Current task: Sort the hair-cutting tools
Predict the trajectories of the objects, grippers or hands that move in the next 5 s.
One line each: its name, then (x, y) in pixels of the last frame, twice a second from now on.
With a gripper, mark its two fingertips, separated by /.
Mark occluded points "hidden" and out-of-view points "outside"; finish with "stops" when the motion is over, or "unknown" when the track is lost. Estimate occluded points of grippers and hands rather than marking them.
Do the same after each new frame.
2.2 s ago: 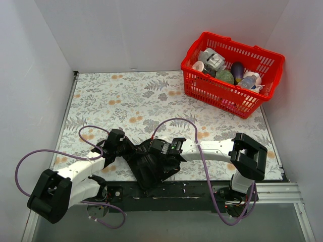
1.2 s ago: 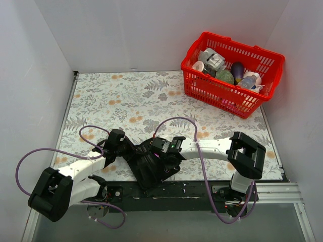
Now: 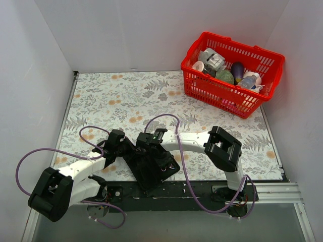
black zip tool case: (150, 164) (148, 162) (146, 159) (144, 155) stops
silver hair scissors: (161, 160) (157, 157) (153, 153) (151, 150) stops
robot's left gripper: (143, 154)/(143, 153) (143, 153)/(143, 153) (142, 153)/(142, 152) (141, 153)/(141, 153) (143, 137)/(144, 137) (131, 148)/(133, 146) (134, 149)/(135, 149) (138, 150)/(139, 149) stops
robot's right gripper: (165, 166)/(167, 165) (164, 165)/(166, 165) (150, 158)/(153, 156) (144, 158)/(159, 152) (162, 142)/(178, 134) (169, 136)/(180, 130) (145, 116)/(150, 114) (140, 130)/(145, 126) (141, 134)/(146, 129) (139, 134)/(144, 130) (138, 136)/(143, 131)

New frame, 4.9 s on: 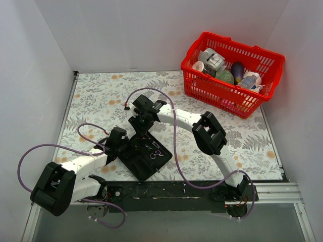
silver thinning scissors: (150, 141) (150, 141) (151, 142) (154, 144) (155, 146) (155, 147) (155, 146) (155, 146) (155, 146) (155, 146) (160, 146)
robot's left gripper: (139, 149)/(139, 149) (139, 149)/(139, 149) (139, 149)/(139, 149) (139, 149)/(139, 149) (140, 149)/(140, 149) (141, 143)/(142, 142) (127, 134)/(127, 133) (111, 160)/(111, 160) (115, 162)/(116, 162) (119, 167)/(119, 166) (122, 162)/(123, 161)
robot's right gripper: (138, 136)/(143, 131) (140, 137)/(145, 133) (143, 136)/(145, 135) (150, 140)/(151, 139) (148, 147)/(154, 140) (156, 147)/(164, 140) (157, 150)/(166, 144) (161, 142)/(171, 137) (164, 145)/(173, 140) stops

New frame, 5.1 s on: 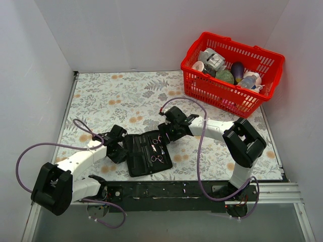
black zip tool case: (147, 153) (149, 152) (155, 151) (158, 151) (157, 151) (154, 151) (153, 151) stops
robot's left gripper: (123, 160)/(124, 159) (126, 155)/(127, 154) (152, 144)/(152, 143) (167, 146)/(167, 146) (169, 150)/(169, 149) (167, 151)/(167, 151) (166, 151)/(167, 150) (155, 136)/(155, 136) (146, 141)/(147, 141) stops
robot's right gripper: (164, 143)/(173, 138) (162, 144)/(171, 140) (163, 146)/(172, 142) (173, 154)/(184, 149) (169, 158)/(179, 152) (156, 165)/(165, 160) (149, 163)/(157, 158) (147, 165)/(155, 159) (148, 165)/(156, 159) (144, 176)/(152, 169) (142, 181)/(151, 175)

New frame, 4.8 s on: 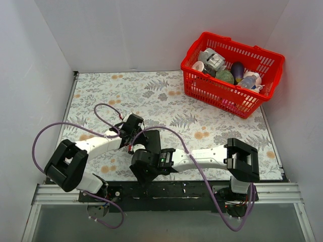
black zip tool case: (150, 152) (151, 152) (151, 152) (153, 149) (153, 147) stops
robot's left gripper: (146, 141)/(147, 141) (153, 135)/(153, 134) (154, 133)/(154, 133) (149, 137)/(150, 137) (148, 138)/(149, 137) stops
robot's right gripper: (140, 183)/(148, 176) (152, 178)/(161, 172) (148, 181)/(157, 175) (153, 173)/(163, 169) (156, 163)/(165, 159) (153, 170)/(161, 165) (149, 169)/(154, 166) (153, 167)/(154, 166) (155, 166)/(155, 166) (160, 165)/(160, 165) (166, 165)/(166, 165)

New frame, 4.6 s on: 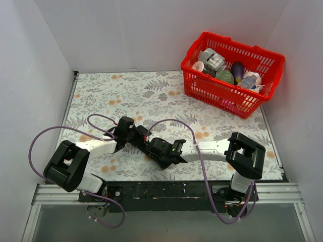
black zip tool case: (153, 145) (152, 147) (151, 148) (153, 147) (155, 147) (152, 147) (147, 146) stops
robot's left gripper: (149, 139)/(149, 139) (149, 140)/(149, 140) (149, 141)/(150, 141) (149, 142)/(150, 142) (145, 146)/(147, 145) (138, 164)/(142, 161) (139, 156)/(141, 153) (138, 158)/(140, 154) (137, 161)/(140, 157) (137, 156)/(139, 152) (138, 157)/(140, 153)
robot's right gripper: (162, 165)/(162, 165) (167, 165)/(167, 165) (175, 161)/(175, 161) (177, 158)/(177, 158) (175, 163)/(175, 163) (157, 165)/(157, 165) (156, 167)/(156, 167) (155, 167)/(155, 167) stops

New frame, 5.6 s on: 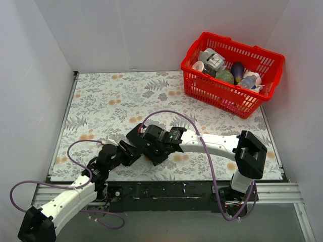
black zip tool case: (147, 144) (146, 144) (146, 146) (145, 143) (145, 140) (148, 151) (150, 145) (152, 135) (149, 137) (148, 138) (146, 140)
robot's left gripper: (140, 154)/(143, 149) (141, 148)/(143, 143) (145, 146)/(146, 144) (143, 137)/(145, 135) (144, 141)/(145, 139) (148, 154)/(149, 153) (150, 146)/(152, 145) (151, 135)/(152, 133) (148, 138)/(149, 136) (145, 140)/(146, 138) (146, 141)/(147, 139)
robot's right gripper: (154, 165)/(154, 165) (146, 164)/(146, 164) (148, 168)/(148, 168) (149, 169)/(149, 169) (161, 167)/(161, 167) (172, 165)/(172, 165) (170, 168)/(174, 161) (171, 177)/(174, 169) (167, 170)/(170, 160) (157, 168)/(158, 159) (159, 165)/(159, 165)

